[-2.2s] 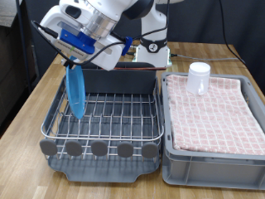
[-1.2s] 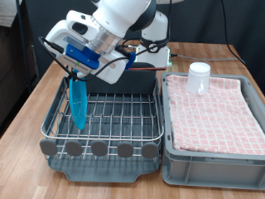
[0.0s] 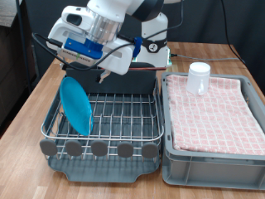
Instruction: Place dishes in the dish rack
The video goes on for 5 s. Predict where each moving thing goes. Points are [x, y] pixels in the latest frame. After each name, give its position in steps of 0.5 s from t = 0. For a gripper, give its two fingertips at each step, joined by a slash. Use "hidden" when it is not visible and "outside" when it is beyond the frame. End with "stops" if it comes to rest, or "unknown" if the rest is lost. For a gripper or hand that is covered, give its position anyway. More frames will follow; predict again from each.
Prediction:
gripper: [66, 70]/[95, 80] [80, 47]/[113, 53] [114, 35]/[147, 39] [127, 36]/[158, 38] [154, 45]/[184, 45] [175, 53]/[204, 53] [181, 59]/[210, 57] [183, 59]/[211, 58] [191, 57]/[220, 56] [194, 58]/[222, 57] [192, 65]/[219, 65]

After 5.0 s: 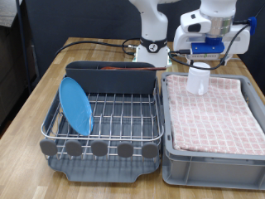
white mug: [198, 79] [198, 79] [198, 79] [198, 79] [199, 79] [199, 78] [200, 78] [200, 69] [192, 61] [178, 68] [162, 77]
gripper: [192, 65]/[219, 65] [190, 77]/[217, 76] [189, 86]/[215, 85] [188, 91]/[213, 89] [187, 92]/[212, 91] [194, 93]/[206, 92] [201, 91]/[203, 91] [201, 81]/[203, 81] [191, 74]/[194, 74] [177, 81]/[180, 81] [162, 89]/[165, 90]

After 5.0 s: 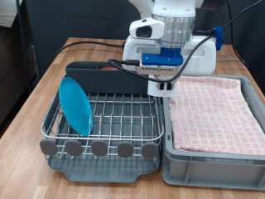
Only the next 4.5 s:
white mug: [162, 77] [164, 85] [166, 91] [163, 100] [159, 113] [155, 127] [154, 138] [152, 145] [151, 153] [150, 161]
gripper: [162, 89]/[165, 90] [166, 98]/[169, 98] [167, 105]/[170, 105] [164, 114]/[167, 114] [158, 126]/[161, 126] [155, 142]/[158, 142] [154, 152]/[158, 152] [152, 158]/[156, 158] [152, 159]/[156, 159] [146, 150]/[177, 147]

